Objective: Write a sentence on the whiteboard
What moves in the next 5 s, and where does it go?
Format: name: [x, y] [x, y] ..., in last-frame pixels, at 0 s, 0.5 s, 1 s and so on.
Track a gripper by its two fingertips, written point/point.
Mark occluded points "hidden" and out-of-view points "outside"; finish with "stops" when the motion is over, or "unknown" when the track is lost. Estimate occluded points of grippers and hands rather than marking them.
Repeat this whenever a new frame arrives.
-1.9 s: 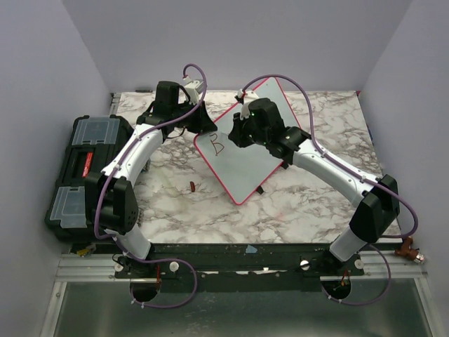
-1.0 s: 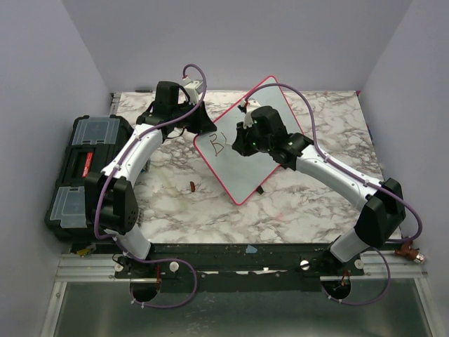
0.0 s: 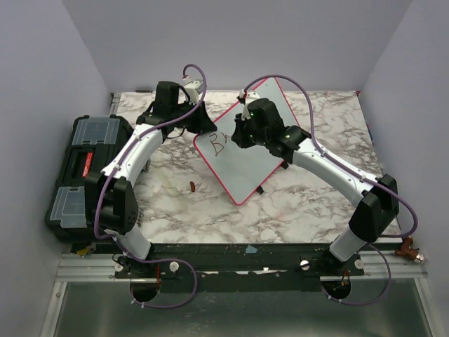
white marker pen: [237, 140] [236, 134] [240, 134] [245, 134] [249, 133] [250, 135] [246, 135] [241, 139] [243, 143] [243, 138] [239, 134]
robot's right gripper: [233, 138]/[235, 137] [232, 132]/[234, 132] [242, 128]/[243, 127] [245, 133]/[247, 132] [247, 131]/[248, 131] [248, 134]/[249, 133] [242, 134]/[243, 134] [238, 137]/[240, 136] [240, 142]/[241, 142] [241, 139]/[242, 139] [234, 130]/[236, 130]

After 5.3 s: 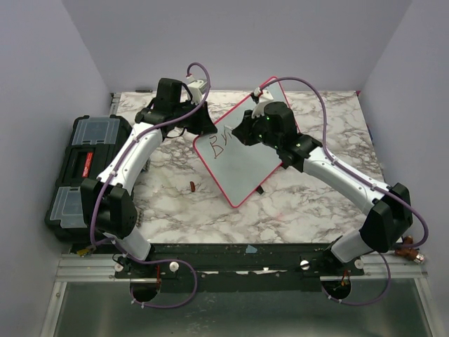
white marker pen: [236, 132] [238, 133] [244, 132] [251, 132] [251, 135] [251, 133] [248, 131] [244, 132] [243, 138] [243, 134] [243, 131]
robot's right gripper: [233, 131]/[235, 131] [235, 133]/[236, 133] [245, 127]/[246, 126] [249, 131]/[251, 131] [249, 133]/[251, 133] [249, 132]/[250, 132] [243, 131]/[245, 130] [240, 131]/[241, 130] [239, 138]/[241, 137] [241, 132]/[242, 132] [240, 129]/[241, 129]

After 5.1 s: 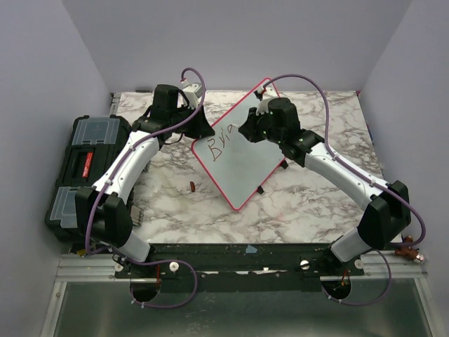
white marker pen: [243, 130] [244, 133] [246, 140] [247, 146] [245, 143] [247, 131] stops
robot's right gripper: [240, 129]/[241, 129] [240, 133]/[242, 132] [243, 140]/[244, 140] [243, 146]/[244, 145] [241, 142]/[243, 142] [246, 128]/[247, 128] [243, 130]/[245, 130] [244, 130]/[246, 129] [246, 125]/[248, 125] [243, 123]/[245, 123] [242, 126]/[244, 126]

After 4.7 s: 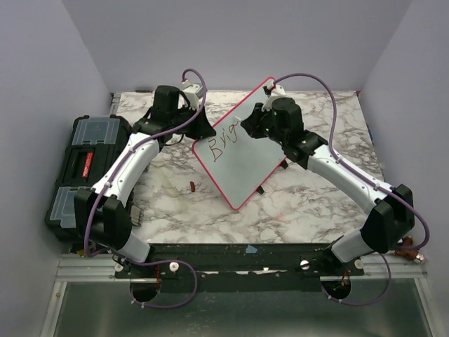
white marker pen: [246, 125] [246, 131] [248, 138] [249, 140] [251, 134] [252, 130] [252, 130] [252, 128] [252, 125] [252, 130] [252, 134]
robot's right gripper: [243, 123]/[244, 122] [243, 129]/[244, 129] [244, 138]/[246, 138] [246, 140]/[248, 140] [247, 131]/[248, 131] [251, 126]/[253, 126] [249, 128]/[251, 128] [250, 127]/[252, 127] [248, 123]/[250, 122] [246, 125]/[248, 125] [248, 134]/[250, 133]

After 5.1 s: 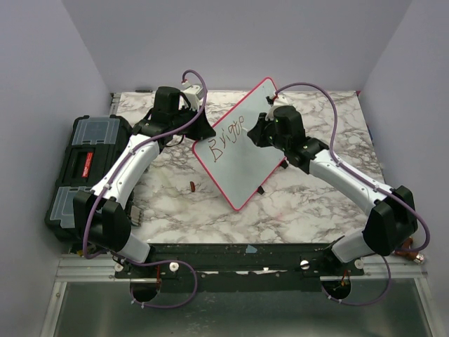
white marker pen: [252, 135] [254, 133] [256, 129] [256, 125] [254, 122] [254, 122] [256, 125] [255, 124] [255, 123] [254, 122] [259, 119]
robot's right gripper: [249, 134]/[250, 134] [250, 131]/[251, 131] [254, 128]/[256, 128] [254, 123]/[256, 123] [252, 118]/[253, 118] [252, 119]/[253, 119] [252, 124]/[254, 124] [254, 129]/[255, 129] [253, 127]/[255, 127] [251, 121]/[253, 121] [251, 117]/[253, 117]

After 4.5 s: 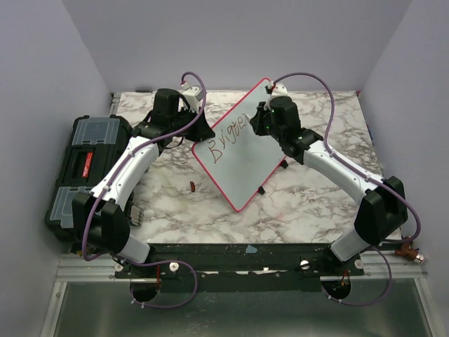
white marker pen: [254, 122] [259, 119] [266, 116] [275, 119] [279, 124] [270, 132] [258, 146] [241, 167] [230, 181] [231, 180] [233, 177]
robot's right gripper: [251, 121]/[253, 121] [251, 117]/[253, 117] [266, 109]/[267, 109] [273, 118]/[274, 118] [277, 121]/[279, 121] [276, 123]/[277, 123] [255, 145]/[256, 144] [230, 176]/[231, 175] [227, 180]/[228, 179] [227, 180]/[229, 179] [231, 175]/[232, 174]

